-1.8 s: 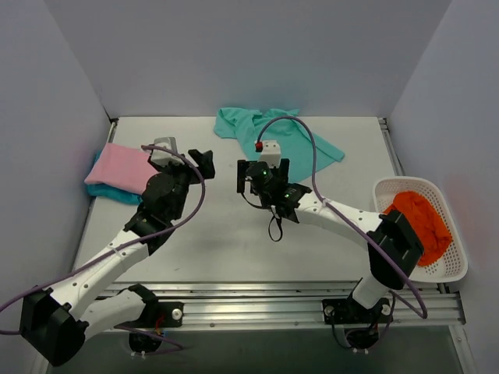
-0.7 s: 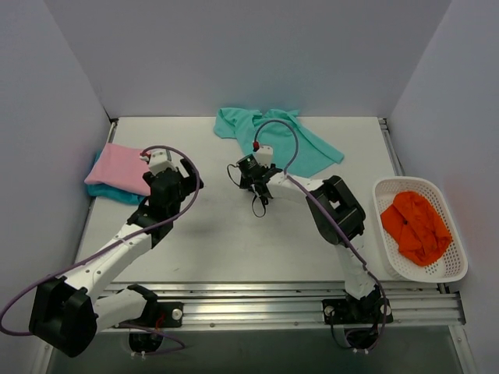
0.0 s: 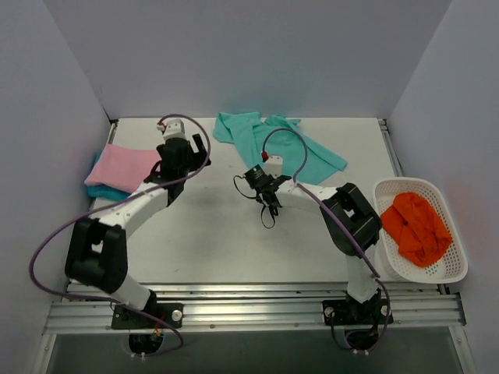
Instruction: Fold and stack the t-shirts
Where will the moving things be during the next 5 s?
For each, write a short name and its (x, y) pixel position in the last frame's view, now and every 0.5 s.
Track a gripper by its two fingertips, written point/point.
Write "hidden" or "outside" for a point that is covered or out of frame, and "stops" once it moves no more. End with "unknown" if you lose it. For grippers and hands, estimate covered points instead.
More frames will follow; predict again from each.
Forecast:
teal t-shirt: (281, 148) (281, 151) (282, 154) (292, 161) (300, 167) (300, 167) (296, 164) (292, 162) stops
robot's left gripper: (182, 158)/(206, 151) (210, 150)/(228, 143) (208, 149)/(224, 139) (212, 120)/(228, 113) (237, 130)/(252, 125) (274, 138)/(292, 142) (261, 153)/(280, 163) (249, 147)/(269, 155) (251, 143)/(272, 150) (249, 140)/(270, 145) (253, 143)/(267, 147)
robot's right gripper: (268, 195)/(268, 195) (283, 173)/(283, 173) (350, 156)/(350, 156) (323, 209)/(323, 209) (327, 199)/(327, 199) (328, 200)/(328, 200) (329, 204)/(329, 204) (327, 204)/(327, 204) stops

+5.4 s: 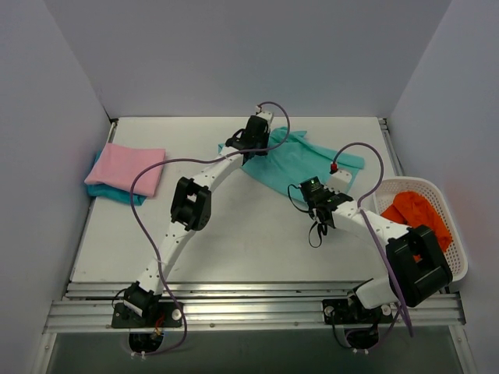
teal t-shirt: (292, 161) (288, 163) (268, 172) (241, 212) (198, 241) (190, 222) (192, 218) (191, 221) (190, 220) (212, 209) (249, 192)
robot's left gripper: (262, 146)/(265, 147) (254, 152)/(255, 152) (194, 127)/(194, 127) (159, 147)/(159, 147) (193, 118)/(193, 118) (215, 144)/(215, 144) (210, 140)/(211, 140) (204, 144)/(204, 144) (202, 145)/(202, 145) (195, 141)/(196, 141) (205, 133)/(215, 129)
robot's right gripper: (326, 207)/(326, 207) (326, 207)/(326, 207) (328, 181)/(328, 181) (369, 152)/(369, 152) (332, 138)/(332, 138) (297, 153)/(315, 160) (246, 201)/(260, 204) (236, 198)/(248, 201) (235, 196)/(235, 196) (275, 182)/(275, 182) (323, 138)/(323, 138)

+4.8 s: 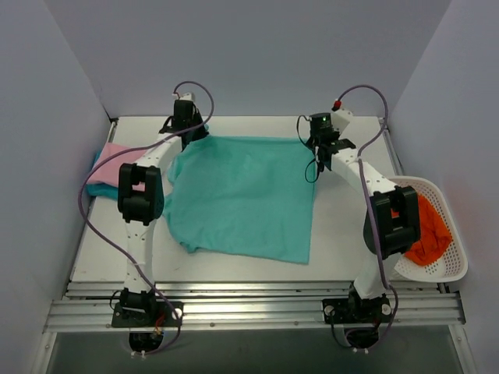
teal t-shirt: (242, 195) (266, 187) (269, 185) (268, 185) (267, 185) (267, 185) (267, 182) (277, 179) (280, 177) (277, 173) (277, 173)
robot's left gripper: (205, 132)/(206, 132) (196, 138)/(215, 130) (168, 135)/(189, 124) (187, 209)/(208, 198) (188, 223)/(209, 210) (194, 223)/(214, 210) (209, 207)/(209, 207) (221, 179)/(222, 179) (246, 154)/(264, 147) (195, 160)/(216, 150) (203, 203)/(224, 194)
robot's right gripper: (317, 143)/(317, 143) (334, 139)/(334, 139) (327, 131)/(347, 143) (253, 191)/(278, 197) (229, 223)/(254, 225) (227, 232)/(252, 233) (230, 235)/(255, 235) (230, 228)/(256, 230) (241, 222)/(267, 225) stops

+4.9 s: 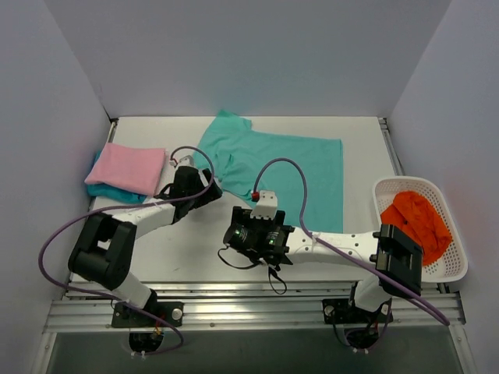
teal t-shirt: (277, 173) (277, 173) (277, 173) (277, 173) (277, 174) (268, 177) (256, 184) stops
robot's left gripper: (202, 200)/(222, 191) (220, 195)/(238, 186) (221, 186)/(240, 178) (225, 187)/(230, 184) (216, 177)/(217, 176) (198, 199)/(199, 198) (179, 249)/(200, 235) (176, 248)/(199, 235) (175, 237)/(197, 225) (180, 234)/(202, 223) (181, 235)/(202, 224)
robot's right gripper: (239, 223)/(266, 226) (248, 217)/(274, 221) (257, 214)/(283, 219) (258, 213)/(284, 218) (257, 213)/(283, 218) (256, 215)/(281, 219) (269, 224)/(295, 228) (303, 218)/(327, 230) (299, 246)/(319, 261) (316, 243)/(334, 262) (327, 227)/(344, 247)

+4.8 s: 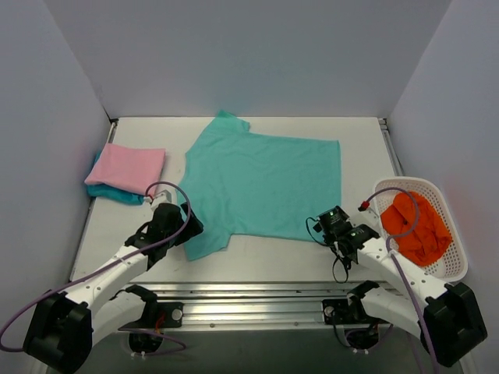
teal t-shirt: (254, 185) (254, 185) (254, 185) (254, 185) (254, 185) (254, 187) (253, 188) (256, 185) (258, 180) (256, 174) (257, 170)
robot's left gripper: (181, 235)/(202, 224) (181, 235)/(202, 224) (181, 234)/(202, 224) (180, 242)/(202, 231) (182, 257)/(204, 246) (195, 248)/(207, 241) (197, 252)/(197, 252) (194, 234)/(194, 234) (203, 205)/(203, 205) (202, 179)/(202, 179) (204, 166)/(208, 164)
robot's right gripper: (323, 229)/(341, 249) (323, 228)/(338, 245) (325, 235)/(331, 241) (328, 236)/(328, 236) (329, 236)/(329, 236) (331, 236)/(331, 236) (332, 237)/(332, 237) (335, 228)/(335, 228) (333, 214)/(333, 214) (334, 190)/(334, 190) (330, 192)/(330, 192)

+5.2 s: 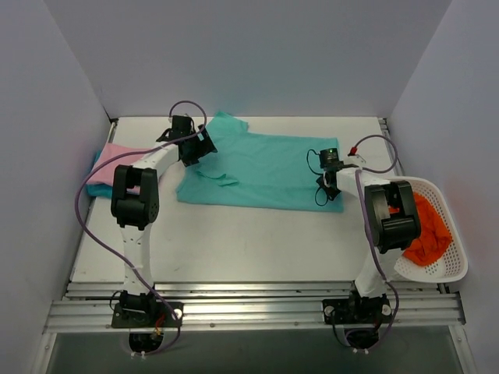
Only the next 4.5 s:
robot's left gripper: (199, 161)/(217, 150) (177, 153)/(196, 140) (169, 180)/(188, 167) (167, 180)/(187, 167) (166, 178)/(186, 165) (167, 181)/(187, 168) (166, 180)/(185, 167) (174, 167)/(193, 155) (180, 204)/(199, 190) (185, 195)/(201, 181)
robot's right gripper: (326, 186)/(331, 191) (310, 156)/(328, 172) (222, 176)/(222, 176) (220, 184)/(220, 184) (224, 186)/(224, 186) (226, 181)/(226, 181) (252, 142)/(262, 147) (260, 121)/(281, 130) (288, 162)/(309, 173) (310, 158)/(333, 172)

